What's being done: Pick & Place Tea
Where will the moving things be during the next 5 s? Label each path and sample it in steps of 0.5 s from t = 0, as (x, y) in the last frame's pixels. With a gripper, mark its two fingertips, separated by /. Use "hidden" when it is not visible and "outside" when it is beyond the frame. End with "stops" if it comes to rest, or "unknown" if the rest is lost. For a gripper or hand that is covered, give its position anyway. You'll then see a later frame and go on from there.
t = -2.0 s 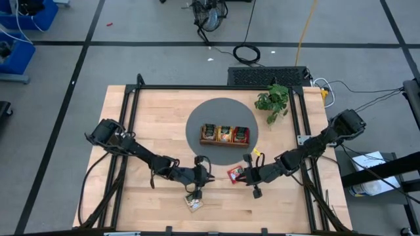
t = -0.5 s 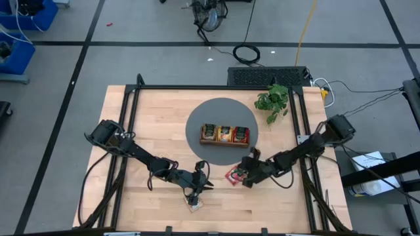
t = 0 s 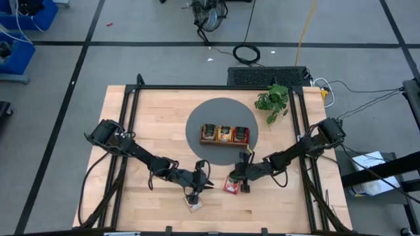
beige tea packet: (194, 203) (194, 203) (194, 203) (198, 201) (204, 197) (206, 194) (208, 192) (211, 189) stops
robot's left gripper: (214, 186)/(214, 188) (209, 191)/(208, 194) (188, 207)/(188, 210) (193, 196)/(193, 199) (199, 194)/(199, 197) (199, 204)/(199, 207) (203, 197)/(204, 199) (207, 190)/(207, 193) (213, 189)/(213, 192) (211, 178)/(212, 180) (211, 178)/(212, 182)
robot's right gripper: (231, 176)/(231, 176) (229, 177)/(229, 177) (225, 186)/(225, 186) (224, 190)/(224, 190) (223, 190)/(223, 190) (221, 194)/(221, 194) (215, 199)/(215, 199) (214, 197)/(214, 197) (213, 196)/(213, 196) (213, 200)/(213, 200) (214, 194)/(214, 194)

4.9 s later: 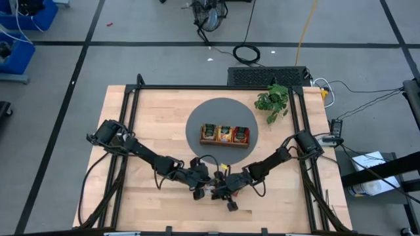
beige tea packet: (210, 189) (209, 188) (209, 187) (209, 187) (209, 188) (209, 189) (209, 192) (204, 195) (206, 189) (208, 187) (208, 186)
robot's left gripper: (211, 179)/(211, 182) (207, 169)/(210, 178) (207, 171)/(211, 181) (210, 176)/(213, 184) (211, 183)/(211, 186) (212, 186)/(212, 186) (210, 190)/(210, 190) (203, 196)/(203, 196) (205, 190)/(205, 190) (206, 187)/(206, 188) (209, 184)/(209, 184)
robot's right gripper: (214, 195)/(214, 195) (217, 193)/(217, 193) (218, 193)/(218, 193) (218, 193)/(218, 193) (218, 193)/(218, 193) (219, 202)/(219, 202) (225, 200)/(224, 197) (221, 192)/(221, 186) (217, 191)/(216, 185) (215, 188)/(214, 180) (214, 186)/(213, 178)

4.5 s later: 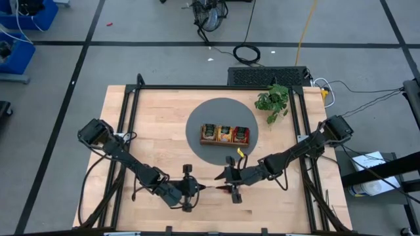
beige tea packet: (208, 187) (208, 186) (209, 185) (209, 185) (211, 187) (216, 191) (214, 184) (213, 178) (209, 142) (205, 136) (207, 134)
robot's left gripper: (206, 187)/(206, 188) (209, 184)/(209, 184) (210, 184)/(210, 184) (209, 184)/(209, 184) (208, 188)/(208, 190) (199, 194)/(199, 198) (197, 190)/(197, 190) (198, 186)/(198, 187) stops
robot's right gripper: (215, 188)/(214, 180) (214, 186)/(213, 178) (211, 188)/(210, 182) (210, 187)/(209, 185) (210, 188)/(210, 188) (218, 190)/(218, 190) (218, 185)/(218, 185) (216, 182)/(216, 182) (210, 143)/(210, 143) (204, 136)/(204, 136) (207, 133)/(207, 133)

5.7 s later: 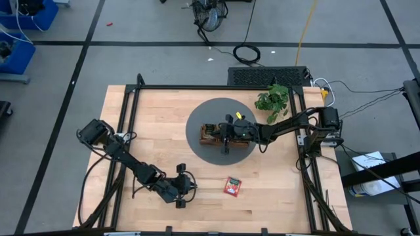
robot's left gripper: (198, 186)/(198, 187) (198, 186)/(198, 187) (198, 186)/(198, 187) (198, 186)/(198, 187) (198, 186)/(198, 188) (200, 187)/(200, 188) (200, 189)/(200, 190) (206, 196)/(206, 197) (223, 200)/(223, 200) (227, 196)/(227, 196) (228, 191)/(228, 191)
robot's right gripper: (209, 133)/(209, 133) (208, 134)/(208, 134) (210, 136)/(210, 135) (208, 135)/(209, 131) (222, 153)/(222, 152) (244, 182)/(244, 182) (247, 191)/(247, 191) (243, 192)/(243, 192) (242, 188)/(242, 188) (241, 180)/(241, 180) (242, 184)/(243, 180)

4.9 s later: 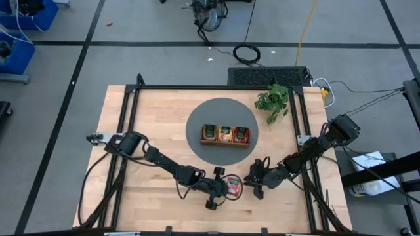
red tea packet: (233, 187) (236, 186) (236, 186) (236, 186) (236, 187) (237, 186) (240, 179) (246, 162) (245, 142) (244, 140) (243, 137)
robot's left gripper: (228, 191)/(228, 191) (228, 190)/(228, 190) (228, 190)/(228, 190) (229, 189)/(228, 190) (229, 189)/(228, 189) (229, 187)/(228, 188) (219, 187)/(219, 190) (213, 186)/(213, 186) (211, 195)/(211, 197) stops
robot's right gripper: (242, 184)/(242, 181) (241, 186)/(242, 181) (239, 182)/(241, 178) (239, 185)/(240, 182) (243, 188)/(243, 185) (242, 185)/(242, 185) (243, 180)/(243, 180) (244, 160)/(244, 160) (243, 144)/(243, 144) stops

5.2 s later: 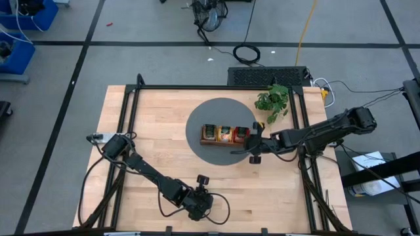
robot's left gripper: (211, 196)/(211, 198) (211, 196)/(211, 198) (212, 196)/(211, 198) (212, 195)/(211, 197) (208, 191)/(207, 193) (173, 156)/(173, 156) (169, 145)/(169, 146) (167, 139)/(167, 139) (168, 141)/(168, 141) (167, 145)/(167, 145) (166, 145)/(166, 145)
robot's right gripper: (243, 140)/(243, 140) (244, 138)/(244, 138) (244, 140)/(244, 139) (242, 141)/(243, 135) (252, 154)/(252, 152) (262, 154)/(262, 154) (269, 146)/(269, 145) (273, 142)/(273, 142) (266, 145)/(266, 145) (265, 145)/(265, 145) (265, 141)/(265, 141)

